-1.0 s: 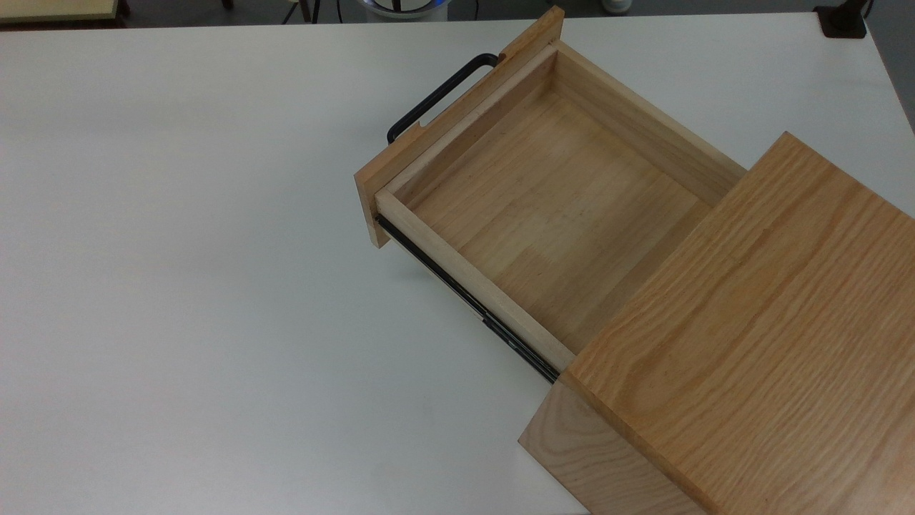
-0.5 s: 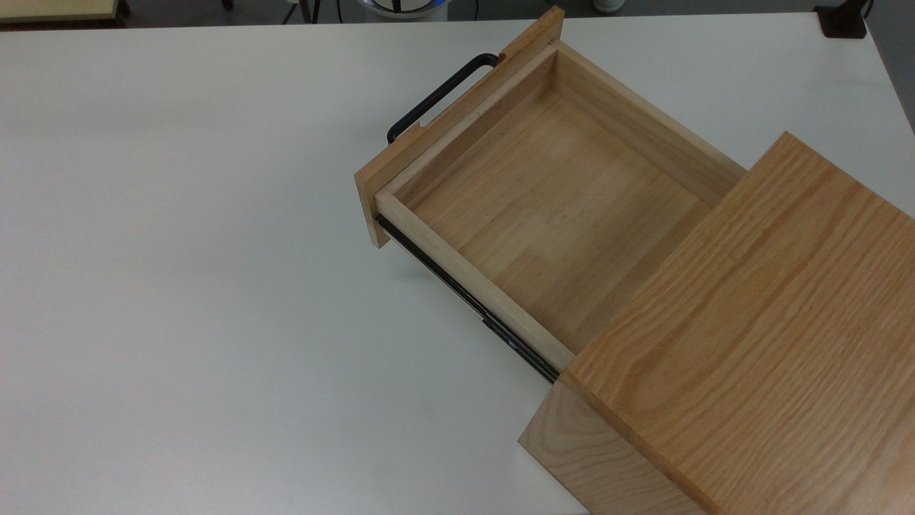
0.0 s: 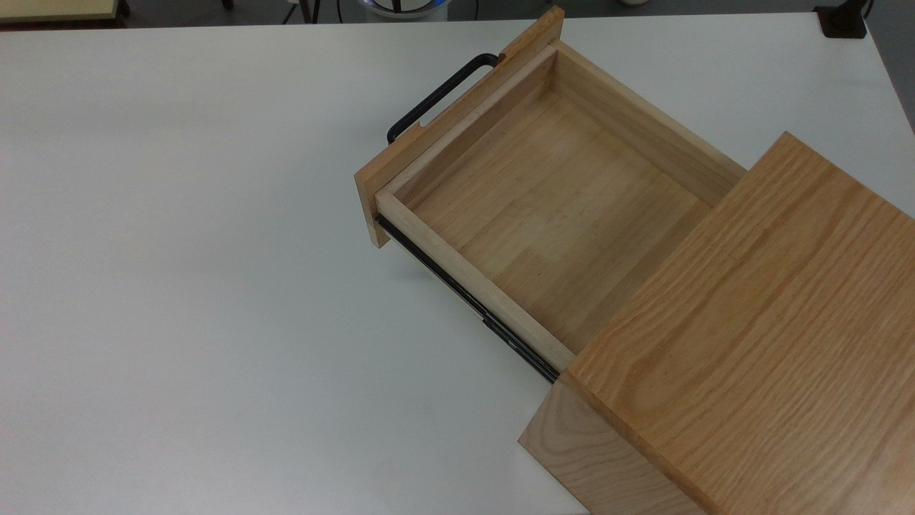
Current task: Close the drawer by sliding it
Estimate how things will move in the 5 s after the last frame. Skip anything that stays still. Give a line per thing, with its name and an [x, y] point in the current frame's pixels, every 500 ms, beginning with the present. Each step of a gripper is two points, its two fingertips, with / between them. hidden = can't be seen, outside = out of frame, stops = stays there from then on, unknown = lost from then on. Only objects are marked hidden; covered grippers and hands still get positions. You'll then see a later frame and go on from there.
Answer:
wooden drawer with black handle: [560, 209] [560, 209] [560, 209] [564, 212] [612, 251] [688, 313] [742, 357] [767, 377] stops
black robot gripper: [306, 20]/[397, 11] [310, 25]/[399, 11] [363, 61]/[418, 45] [419, 101]/[430, 97] [458, 146]/[465, 143] [525, 194]/[532, 190] [576, 243]/[584, 239] [599, 269]/[608, 265] [573, 263]/[593, 264] [482, 159]/[541, 176] [389, 39]/[472, 69]

